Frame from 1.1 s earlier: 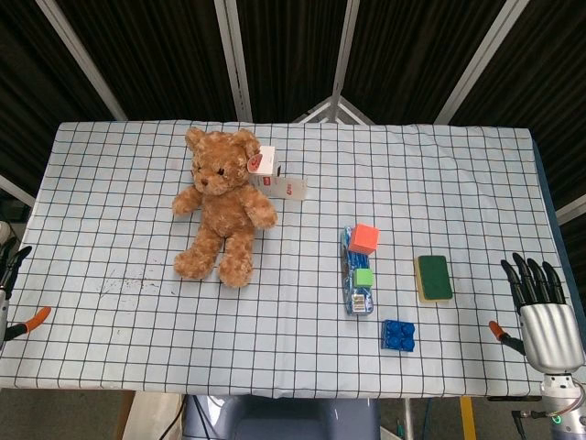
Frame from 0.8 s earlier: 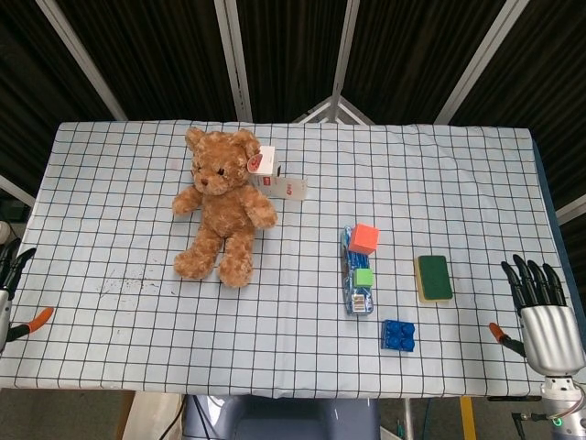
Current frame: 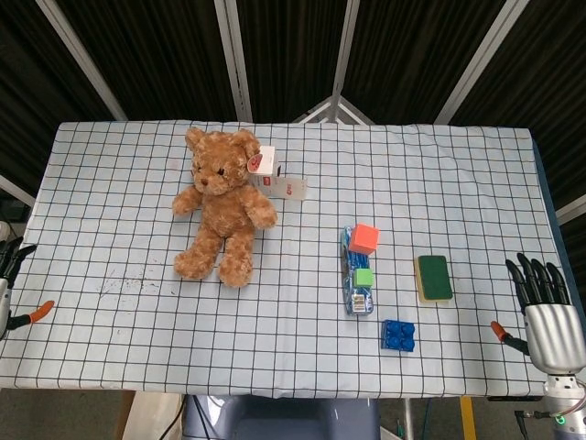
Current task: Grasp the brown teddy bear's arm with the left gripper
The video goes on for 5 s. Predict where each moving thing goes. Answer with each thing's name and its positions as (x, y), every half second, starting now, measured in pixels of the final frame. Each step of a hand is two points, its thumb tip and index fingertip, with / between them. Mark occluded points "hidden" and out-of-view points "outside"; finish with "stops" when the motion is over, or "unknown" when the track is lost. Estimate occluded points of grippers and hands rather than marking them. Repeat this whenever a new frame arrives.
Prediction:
left robot hand: (53, 302)/(37, 246) (91, 262)/(75, 222) (125, 214)/(112, 188) (169, 219)/(161, 196) (187, 217)/(178, 195) (190, 214)/(182, 197) (186, 206)/(180, 194) (185, 198)/(180, 186) (175, 206)/(171, 195) stops

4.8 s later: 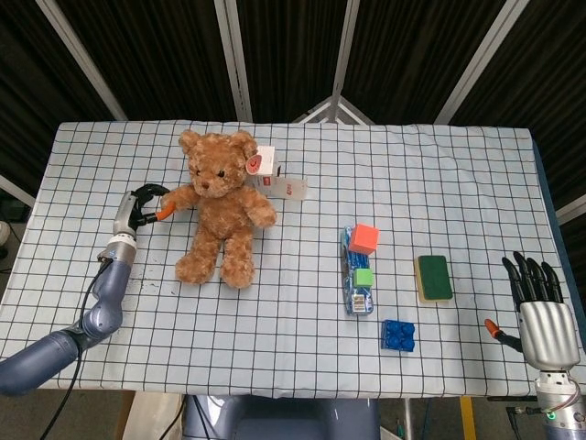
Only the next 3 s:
left robot hand: (173, 204)/(170, 192) (173, 202)/(173, 192) (169, 200)/(168, 192) (170, 206)/(169, 197) (170, 207)/(167, 195) (160, 227)/(154, 193) (152, 242)/(145, 193)
right robot hand: (486, 320)/(504, 258) (484, 321)/(499, 259) (481, 321)/(495, 259) (480, 321)/(494, 259) (478, 322)/(491, 260) (476, 324)/(488, 261) (475, 324)/(486, 262)

